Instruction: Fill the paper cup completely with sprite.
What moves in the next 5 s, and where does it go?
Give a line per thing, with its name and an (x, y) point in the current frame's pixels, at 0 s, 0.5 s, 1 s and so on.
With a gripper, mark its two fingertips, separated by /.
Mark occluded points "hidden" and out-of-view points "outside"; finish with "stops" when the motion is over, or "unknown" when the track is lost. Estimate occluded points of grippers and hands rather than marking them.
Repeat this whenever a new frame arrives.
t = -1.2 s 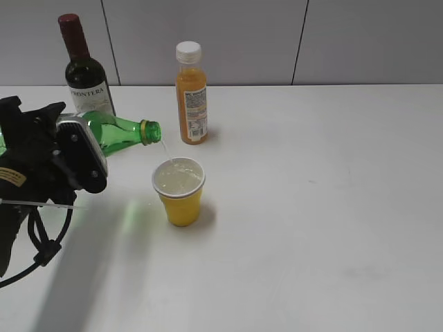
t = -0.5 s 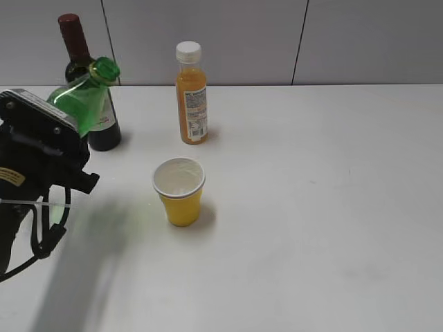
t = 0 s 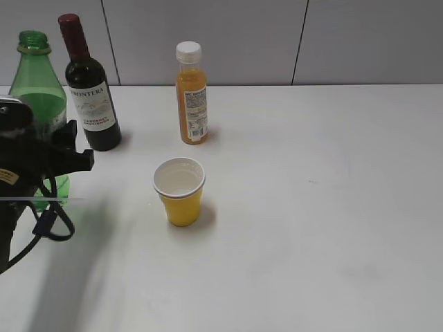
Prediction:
green Sprite bottle: (42, 127) (15, 131) (1, 126) (17, 123) (19, 126) (19, 131) stops
robot's left gripper: (25, 128)/(63, 129) outside/(28, 117) outside/(11, 104) (10, 115)/(40, 110) (5, 125)/(43, 120) outside/(26, 145) outside/(10, 135) outside outside outside outside

